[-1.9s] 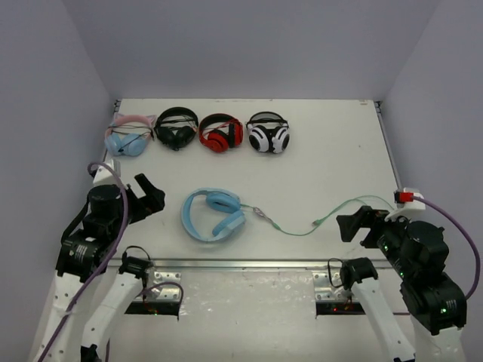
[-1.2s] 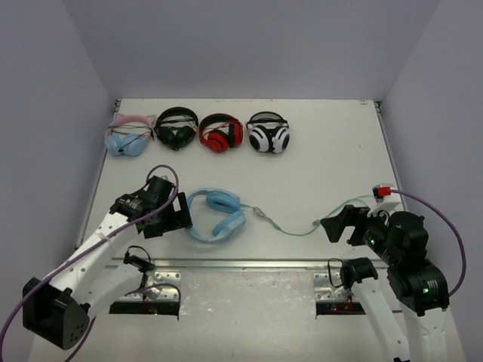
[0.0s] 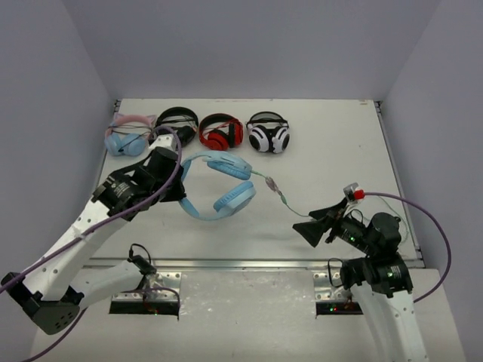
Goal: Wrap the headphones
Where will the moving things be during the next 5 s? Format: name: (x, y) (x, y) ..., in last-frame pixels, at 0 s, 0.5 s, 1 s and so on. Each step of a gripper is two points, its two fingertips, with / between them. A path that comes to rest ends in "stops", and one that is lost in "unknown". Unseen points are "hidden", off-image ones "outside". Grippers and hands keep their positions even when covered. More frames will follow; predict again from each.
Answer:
light blue headphones: (218, 186) (216, 179) (215, 172) (218, 170) (225, 160) (220, 170) (222, 196) (234, 202) (236, 204) (242, 209) (244, 211)
green headphone cable: (332, 213) (311, 222) (293, 230) (293, 229) (296, 224) (300, 215) (306, 215) (298, 222) (292, 222) (294, 224) (285, 218)
robot's left gripper: (180, 190)/(182, 190) (171, 180)/(172, 179) (176, 176)/(178, 176) (180, 171)/(182, 171) (188, 164)/(189, 164) (177, 165)/(179, 165) (192, 183)/(194, 183) (207, 188)/(208, 188) (207, 190)/(209, 191) (217, 195)/(218, 195) (220, 196)/(221, 197)
robot's right gripper: (294, 225)/(308, 214) (275, 225)/(281, 212) (282, 202)/(297, 188) (276, 239)/(277, 216) (275, 235)/(275, 219) (296, 191)/(296, 191) (297, 167)/(297, 167) (257, 205)/(257, 205) (250, 210)/(250, 210) (249, 182)/(249, 182) (252, 170)/(252, 170)

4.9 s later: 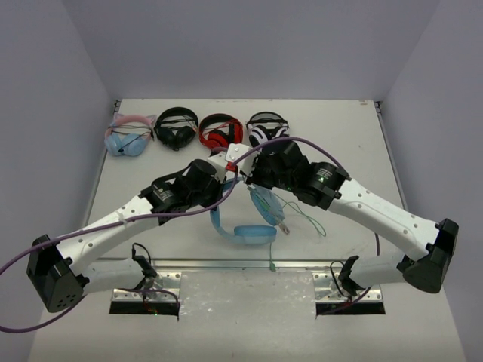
light blue headphones: (244, 211) (242, 209) (239, 206) (233, 203) (229, 199) (228, 201) (224, 203) (220, 206) (218, 202) (216, 182) (215, 153)
green headphone cable: (285, 219) (285, 217) (284, 215) (283, 214) (281, 212) (280, 212) (276, 212) (273, 214) (270, 213) (260, 197) (245, 174)
robot's left gripper: (220, 196)/(221, 197) (214, 193)/(216, 194) (210, 193)/(211, 194) (202, 191)/(204, 191) (196, 189)/(198, 189) (196, 192)/(197, 192) (192, 193)/(194, 193) (191, 195)/(192, 196) (187, 190)/(188, 190) (191, 185)/(193, 185) (204, 185)/(206, 185)
robot's right gripper: (252, 169)/(252, 169) (250, 172)/(250, 172) (243, 171)/(243, 171) (243, 172)/(243, 172) (241, 175)/(241, 175) (241, 171)/(241, 171) (239, 178)/(239, 178) (238, 179)/(238, 179) (248, 185)/(248, 185) (254, 181)/(254, 181) (253, 180)/(257, 176)

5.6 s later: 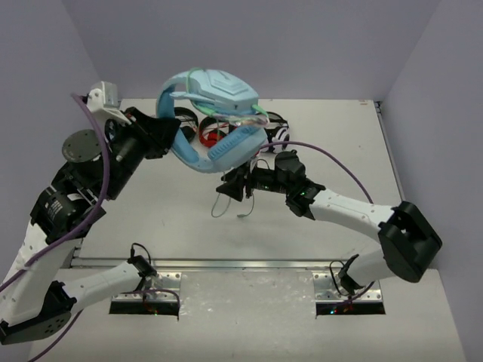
light blue headphones: (214, 119) (202, 95) (205, 101) (218, 150) (232, 183) (237, 182) (225, 146) (228, 145) (234, 178) (248, 188) (258, 185)
green headphone cable: (226, 147) (218, 141) (218, 160) (231, 186) (245, 191) (245, 185) (233, 169) (234, 170) (242, 192) (255, 188) (265, 197)
robot's left gripper: (176, 120)/(178, 120) (161, 102)/(163, 101) (158, 108)/(160, 107) (176, 155)/(177, 155) (197, 182)/(198, 182) (199, 177)/(200, 177) (182, 152)/(183, 151) (188, 151)/(189, 150) (203, 184)/(204, 183) (213, 182)/(214, 182) (224, 178)/(226, 178)
robot's right gripper: (216, 189)/(220, 180) (209, 199)/(209, 198) (208, 230)/(208, 230) (222, 191)/(222, 191) (246, 159)/(246, 159) (236, 153)/(236, 153) (224, 179)/(224, 179) (219, 181)/(219, 181) (229, 188)/(229, 188) (254, 153)/(254, 153) (256, 150)/(256, 150)

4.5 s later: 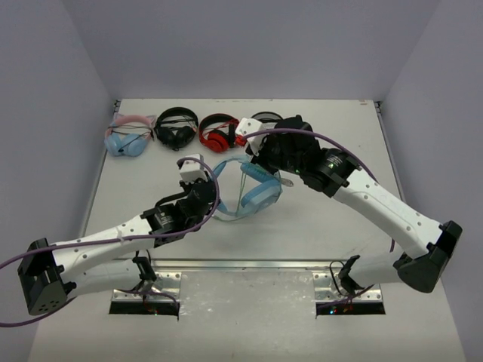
light blue headphones: (248, 189) (258, 185) (253, 181) (253, 175) (251, 166) (246, 142) (250, 101) (250, 77) (231, 102) (222, 170) (233, 193)
green headphone cable: (254, 187) (264, 197) (268, 192) (276, 177) (267, 170) (255, 143) (253, 114) (251, 100) (235, 124) (228, 173) (239, 190)
robot's left gripper: (212, 183)/(214, 183) (225, 178)/(226, 178) (216, 169)/(217, 169) (218, 157)/(220, 158) (213, 145)/(216, 146) (201, 131)/(203, 130) (205, 99)/(207, 98) (192, 78)/(195, 77) (177, 118)/(178, 117) (185, 174)/(187, 174) (200, 185)/(202, 185)
robot's right gripper: (254, 153)/(254, 153) (256, 150)/(256, 150) (263, 145)/(263, 145) (271, 135)/(273, 134) (258, 156)/(261, 153) (241, 174)/(241, 173) (219, 192)/(219, 191) (223, 217)/(223, 216) (224, 227)/(224, 226) (236, 173)/(236, 172) (247, 157)/(248, 156)

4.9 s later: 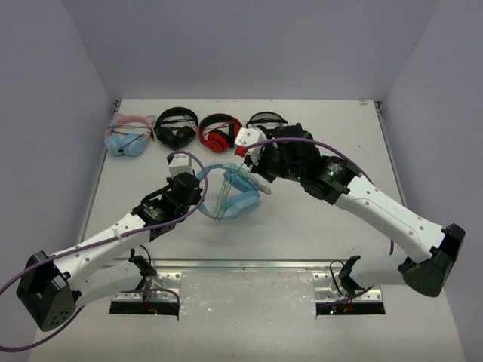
light blue headphones: (229, 192) (244, 196) (243, 188) (256, 182) (260, 170) (262, 186) (266, 197) (269, 200) stops
green headphone cable: (236, 189) (247, 192) (248, 189) (264, 181) (268, 169) (271, 186) (274, 196) stops
robot's left gripper: (194, 185)/(196, 185) (212, 186)/(214, 186) (209, 175)/(211, 176) (224, 165)/(226, 165) (233, 150)/(234, 151) (247, 160)/(248, 161) (262, 174)/(263, 175) (267, 177)/(268, 178) (265, 174)/(269, 180) (244, 140)/(265, 152) (159, 152)/(189, 150)
robot's right gripper: (249, 163)/(249, 162) (251, 152)/(251, 151) (260, 154)/(261, 153) (273, 160)/(279, 154) (296, 178)/(322, 174) (317, 187)/(345, 189) (312, 202)/(338, 200) (308, 216)/(330, 211) (307, 220)/(329, 215) (308, 219)/(331, 214) (325, 207)/(353, 207)

